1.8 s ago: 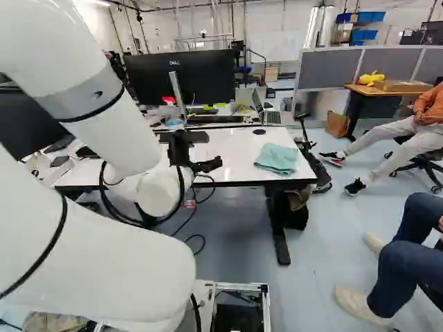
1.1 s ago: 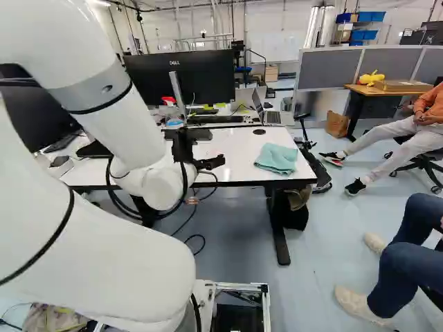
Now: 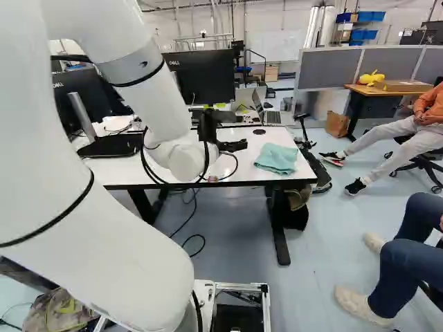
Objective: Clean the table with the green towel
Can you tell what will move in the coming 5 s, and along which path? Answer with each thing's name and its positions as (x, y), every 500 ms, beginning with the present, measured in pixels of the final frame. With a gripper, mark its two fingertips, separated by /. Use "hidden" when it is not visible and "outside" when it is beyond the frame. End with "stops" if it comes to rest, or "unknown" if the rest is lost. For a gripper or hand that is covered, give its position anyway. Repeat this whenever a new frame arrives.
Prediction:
green towel: (277, 158) (277, 158) (277, 158) (277, 158) (277, 158) (277, 158) (277, 159) (277, 159) (278, 158) (276, 152) (274, 142)
robot's right gripper: (217, 140)/(246, 142) (228, 139)/(257, 143) (239, 142)/(267, 146) (250, 144)/(277, 150) (259, 148)/(287, 155) (268, 152)/(296, 160) (270, 152)/(298, 160) (281, 156)/(288, 158) (283, 155)/(286, 156) (283, 146)/(287, 146) (277, 134)/(280, 135)

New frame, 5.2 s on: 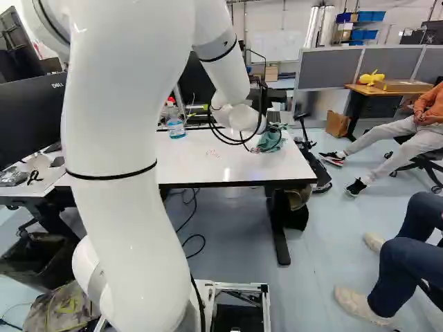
green towel: (271, 138) (268, 131) (264, 124) (261, 120) (256, 120) (248, 121) (240, 123) (234, 124) (232, 127) (231, 131) (230, 132)
robot's right gripper: (274, 130)/(277, 131) (269, 125)/(272, 126) (266, 117)/(270, 117) (263, 111)/(266, 111) (257, 112)/(260, 112) (250, 114)/(252, 115) (242, 117)/(244, 117) (235, 118)/(237, 118) (234, 122)/(236, 122) (232, 126)/(234, 126) (232, 129)/(234, 129)

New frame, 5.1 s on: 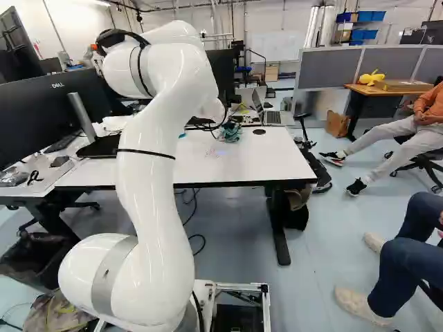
green towel: (230, 132) (230, 134) (230, 135) (228, 134) (225, 133) (218, 134) (211, 135) (206, 137) (204, 140) (211, 142) (217, 143)
robot's right gripper: (232, 129)/(234, 130) (231, 133)/(234, 133) (231, 134)/(233, 134) (231, 134)/(233, 134) (225, 131)/(228, 132) (218, 131)/(220, 132) (210, 133)/(213, 133) (206, 136)/(208, 136) (205, 140)/(207, 140) (212, 141)/(215, 141) (221, 141)/(223, 141)

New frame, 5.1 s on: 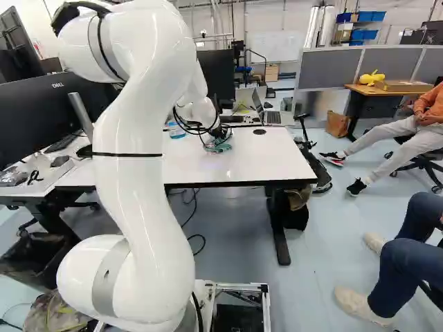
green towel: (219, 144) (222, 140) (226, 136) (221, 135) (214, 135) (206, 136) (200, 139) (197, 144) (203, 146) (212, 144) (216, 142)
robot's right gripper: (223, 140)/(225, 140) (230, 137)/(232, 138) (229, 134)/(232, 134) (223, 133)/(225, 133) (215, 133)/(217, 133) (207, 133)/(210, 133) (201, 137)/(204, 137) (200, 140)/(203, 140) (207, 141)/(210, 142) (216, 140)/(218, 140) (222, 138)/(224, 138)

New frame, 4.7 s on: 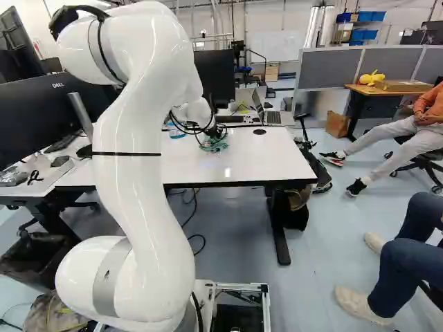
green towel: (215, 143) (216, 142) (218, 140) (213, 144) (205, 147) (203, 148) (208, 140) (216, 133) (218, 133) stops
robot's right gripper: (218, 139)/(221, 140) (222, 138)/(224, 138) (221, 135)/(223, 135) (215, 139)/(217, 139) (206, 143)/(209, 143) (205, 143)/(208, 143) (210, 134)/(213, 135) (218, 126)/(221, 127) (220, 125)/(222, 125) (221, 127)/(223, 127) (221, 133)/(224, 133)

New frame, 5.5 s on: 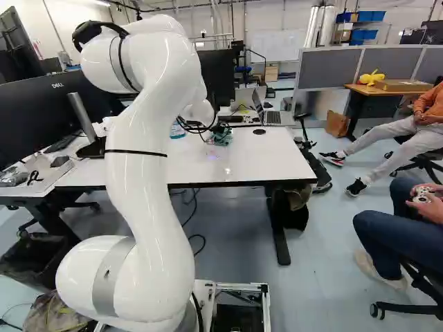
green towel: (220, 137) (220, 137) (220, 138) (217, 137) (212, 137) (207, 136) (209, 138) (212, 141) (214, 139) (211, 138) (207, 138)
robot's right gripper: (221, 134)/(224, 134) (221, 136)/(223, 136) (221, 136)/(223, 136) (221, 136)/(223, 136) (216, 134)/(219, 134) (208, 135)/(211, 135) (207, 138)/(210, 138) (215, 139)/(217, 139) (219, 136)/(221, 136) (213, 135)/(216, 135) (206, 136)/(209, 137)

